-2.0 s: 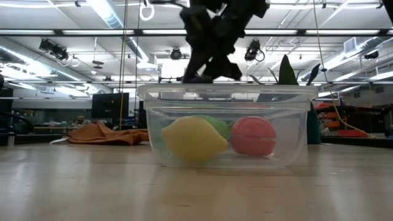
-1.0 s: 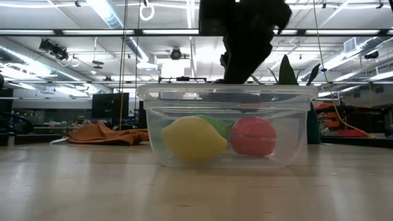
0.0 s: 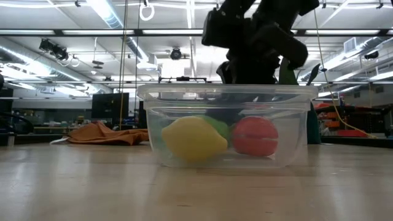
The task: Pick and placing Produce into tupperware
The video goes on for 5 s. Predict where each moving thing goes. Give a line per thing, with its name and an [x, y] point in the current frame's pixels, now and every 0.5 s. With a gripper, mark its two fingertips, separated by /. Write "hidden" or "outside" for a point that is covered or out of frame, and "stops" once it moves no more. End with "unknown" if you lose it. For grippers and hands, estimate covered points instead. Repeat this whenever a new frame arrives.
purple toy eggplant: [223, 118] [223, 122] [221, 130] [219, 139] stops
robot's right gripper: [220, 119]/[216, 118] [221, 122]/[217, 120] [212, 109]/[207, 109] [198, 84]/[198, 87] [201, 89]/[208, 96] [187, 93]/[203, 107] [192, 106]/[218, 120] [202, 112]/[230, 124] [202, 130]/[236, 141] [200, 138]/[234, 148] [195, 136]/[221, 146]

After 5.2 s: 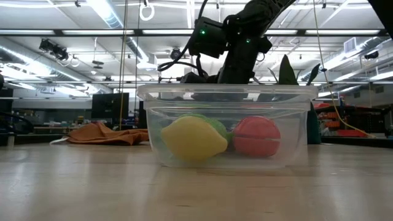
green bell pepper: hidden hidden hidden hidden hidden [193, 101] [195, 95] [199, 63] [215, 30] [235, 36] [238, 52]
clear plastic container: [227, 125] [227, 125] [227, 125] [227, 125] [228, 125] [228, 125] [235, 124] stops
red toy tomato: [257, 136] [257, 136] [257, 136] [257, 136] [257, 136] [258, 136] [265, 137] stops
robot's right gripper: [196, 136]/[221, 146] [198, 137]/[219, 145] [198, 137]/[217, 144] [190, 129]/[207, 138] [171, 97]/[187, 110] [174, 94]/[190, 109] [178, 94]/[191, 107] [179, 67]/[190, 81] [204, 27]/[209, 49] [224, 35]/[225, 57] [218, 52]/[218, 73]

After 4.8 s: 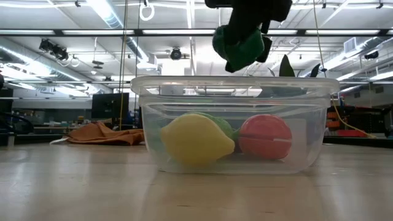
green bell pepper: [238, 48] [238, 58] [238, 68] [241, 85] [238, 104] [241, 125] [253, 134] [259, 134] stops
robot's right gripper: [226, 49]/[226, 69] [223, 71]/[224, 88] [223, 78]/[223, 94] [233, 97]/[233, 110] [231, 97]/[230, 111] [233, 92]/[231, 114] [234, 52]/[230, 80] [246, 60]/[245, 62] [244, 9]/[244, 9] outside outside

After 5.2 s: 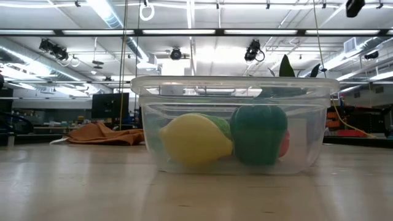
robot's left gripper: outside outside outside outside outside outside outside outside outside outside [108, 22]/[102, 9]
robot's right gripper: outside outside outside [312, 12]/[312, 12] [305, 55]/[305, 55] [307, 57]/[307, 57] [308, 46]/[308, 46] stops

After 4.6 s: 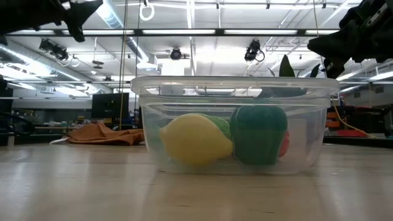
robot's left gripper: [104, 1]/outside [108, 22]/[101, 9] [109, 37]/[102, 25] [107, 67]/[102, 57] [105, 71]/[99, 62] stops
robot's right gripper: [309, 45]/[309, 45] [309, 45]/[309, 45] [309, 45]/[309, 45] [309, 45]/[309, 45] [309, 45]/[309, 45] [309, 45]/[309, 45] [310, 62]/[310, 62] stops

